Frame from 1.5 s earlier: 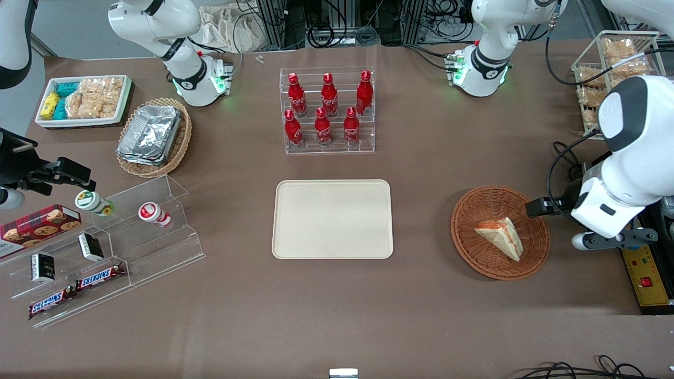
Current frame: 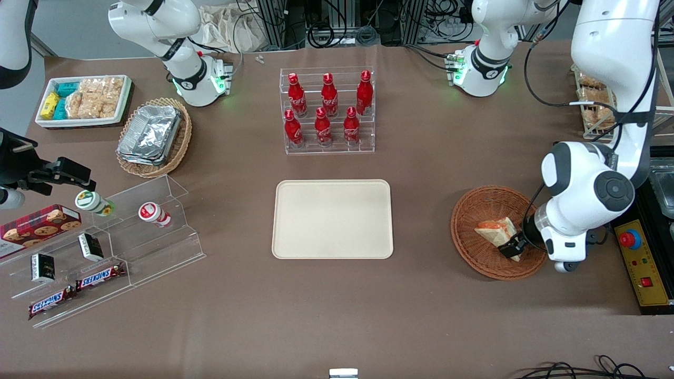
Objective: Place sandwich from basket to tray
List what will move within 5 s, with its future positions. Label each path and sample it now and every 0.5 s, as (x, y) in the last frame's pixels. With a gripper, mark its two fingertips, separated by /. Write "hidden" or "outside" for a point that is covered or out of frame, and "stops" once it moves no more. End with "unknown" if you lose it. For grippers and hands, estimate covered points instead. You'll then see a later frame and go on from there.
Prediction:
gripper: (506, 254)/(523, 232) (496, 252)/(512, 232) (496, 253)/(510, 235) (499, 256)/(516, 234) (500, 250)/(517, 229) (499, 253)/(514, 232) (506, 255)/(523, 232) (504, 246)/(522, 223) (498, 248)/(514, 227) (501, 249)/(507, 239) (508, 246)/(511, 241)

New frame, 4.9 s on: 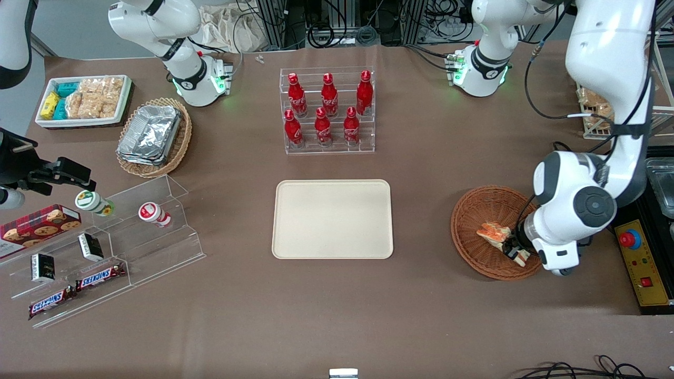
wrapped triangular sandwich: (502, 241) (440, 224) (401, 214) hidden hidden hidden (372, 225) stops
gripper: (509, 247)/(512, 241) (458, 231)/(463, 227) (375, 206)/(381, 205) (359, 220)/(365, 220) (365, 223)/(370, 223) (369, 223)/(374, 223) (361, 225)/(385, 225) (408, 220)/(443, 218) (469, 205)/(508, 202) (523, 190)/(564, 188) (555, 176)/(597, 178)

